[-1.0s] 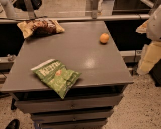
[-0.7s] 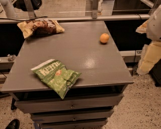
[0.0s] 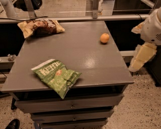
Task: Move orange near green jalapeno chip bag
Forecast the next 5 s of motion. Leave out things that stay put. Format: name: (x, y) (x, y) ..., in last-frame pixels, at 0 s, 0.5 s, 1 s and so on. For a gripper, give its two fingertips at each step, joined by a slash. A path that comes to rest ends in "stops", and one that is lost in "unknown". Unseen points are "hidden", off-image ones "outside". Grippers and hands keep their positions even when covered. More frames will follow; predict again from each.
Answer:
orange: (104, 38) (104, 38) (104, 38) (104, 38) (104, 38) (104, 38) (105, 37) (106, 35) (104, 33) (103, 32) (102, 31)
robot gripper: (131, 70)/(132, 31) (120, 61)/(125, 29) (110, 54)/(118, 29) (105, 49)/(115, 29) (102, 46)/(114, 29) (99, 44)/(110, 30) (100, 41)/(106, 33) (101, 39)/(104, 33) (100, 37)/(104, 31) (99, 36)/(102, 30) (98, 36)/(101, 29)

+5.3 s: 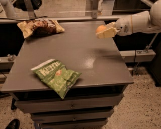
orange: (101, 30) (95, 38) (86, 52) (80, 59) (78, 63) (78, 64) (78, 66) (78, 65) (78, 67) (79, 68) (78, 69)
robot gripper: (97, 36)/(100, 28) (91, 44)/(94, 35) (82, 58)/(83, 49) (76, 66)/(77, 55) (75, 69)/(75, 59) (76, 71)/(75, 61) (76, 73)/(74, 62) (76, 72)/(74, 61) (76, 73)/(74, 61) (83, 80)/(76, 54) (90, 78)/(83, 48)

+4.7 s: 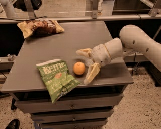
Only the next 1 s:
robot gripper: (86, 83)/(77, 52) (95, 73)/(88, 42) (112, 58)/(106, 27)

